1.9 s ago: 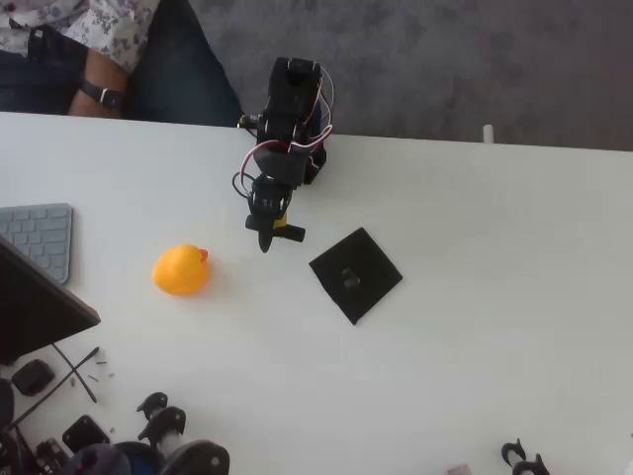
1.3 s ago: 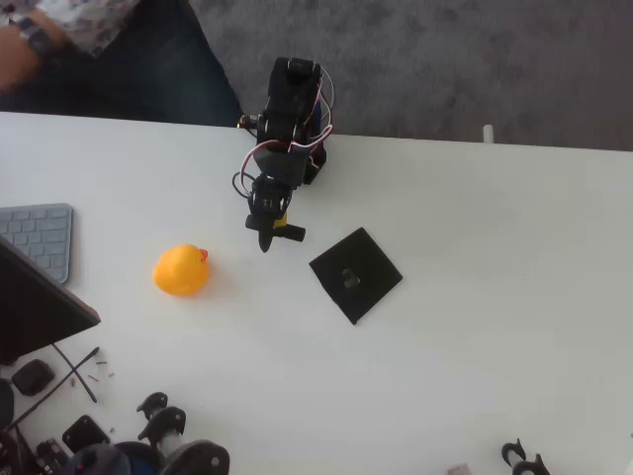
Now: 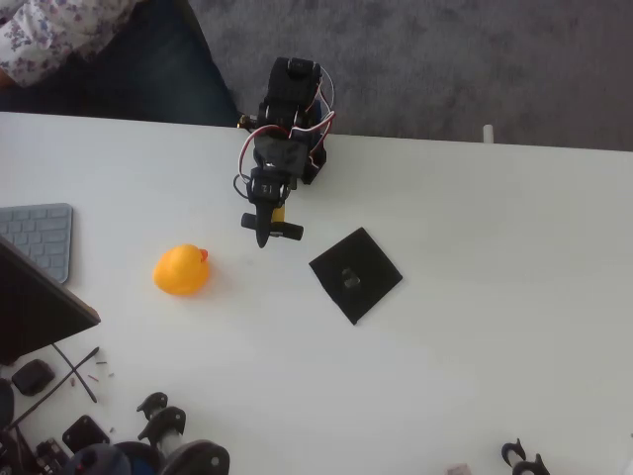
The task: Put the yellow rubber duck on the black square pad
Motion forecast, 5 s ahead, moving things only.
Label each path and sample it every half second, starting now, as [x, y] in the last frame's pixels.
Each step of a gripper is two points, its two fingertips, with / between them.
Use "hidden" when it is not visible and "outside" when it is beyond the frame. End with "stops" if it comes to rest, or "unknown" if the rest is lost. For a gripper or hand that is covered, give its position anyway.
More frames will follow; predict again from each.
black robot gripper: [261, 247]/[262, 244] [260, 250]/[260, 247] [257, 255]/[257, 252] [254, 260]/[253, 257] [251, 264]/[248, 262] [246, 273]/[243, 271] [263, 289]/[243, 274] [272, 258]/[248, 238] [277, 245]/[251, 225] [268, 246]/[239, 227] [217, 248]/[191, 226]

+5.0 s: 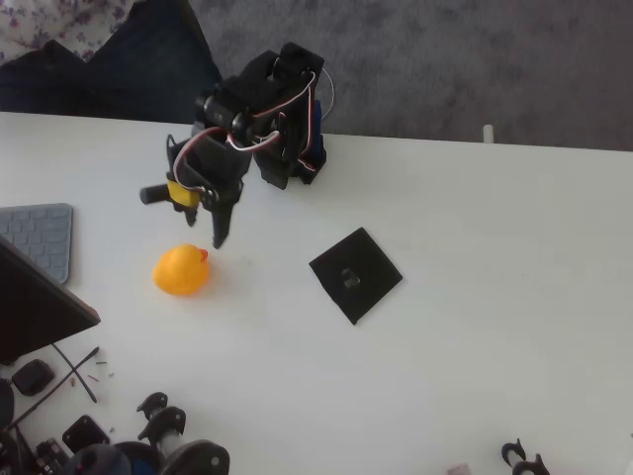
black robot gripper: [217, 248]/[191, 226] [201, 238]/[174, 215] [195, 248]/[169, 226] [191, 260]/[166, 238] [194, 261]/[169, 239] [190, 265]/[166, 243] [193, 268]/[170, 245] [196, 271]/[173, 248] [203, 274]/[177, 248] [192, 275]/[169, 253] [184, 270]/[168, 249]

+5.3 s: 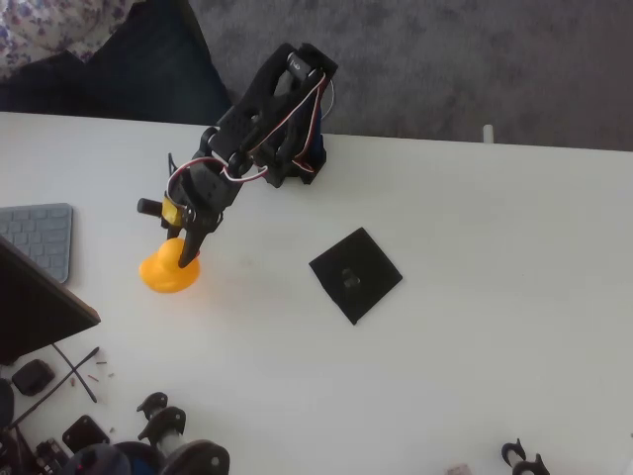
yellow rubber duck: [170, 266] [175, 249] [180, 251] [191, 257] [244, 280] [333, 287] [363, 275] [371, 267] [367, 269] [361, 270] [368, 266]
black robot gripper: [181, 267]/[169, 245] [182, 246]/[180, 226] [187, 248]/[185, 228] [198, 253]/[195, 233] [253, 269]/[245, 250] [337, 280]/[321, 262] [370, 272]/[349, 257] [380, 266]/[356, 252] [376, 268]/[352, 254] [369, 272]/[347, 257] [375, 272]/[346, 256]

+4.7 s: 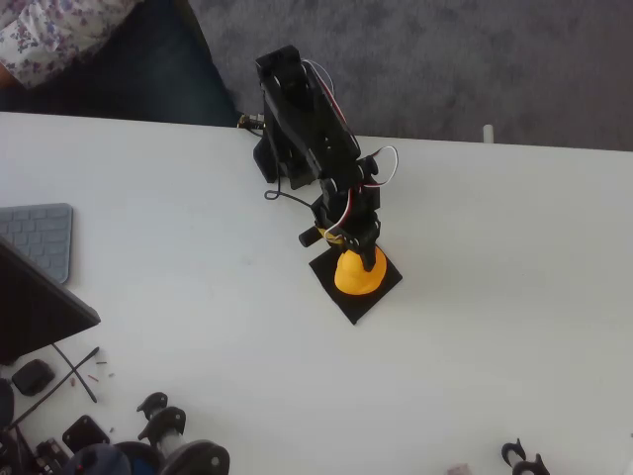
yellow rubber duck: [360, 269] [376, 263] [374, 260] [371, 257] stops
black robot gripper: [368, 271]/[346, 256] [381, 273]/[345, 256] [370, 277]/[336, 263] [358, 281]/[327, 269] [281, 290]/[273, 264] [234, 292]/[242, 261] [256, 284]/[260, 264] [260, 264]/[262, 254] [259, 255]/[261, 250] [258, 257]/[260, 253] [259, 260]/[260, 256]

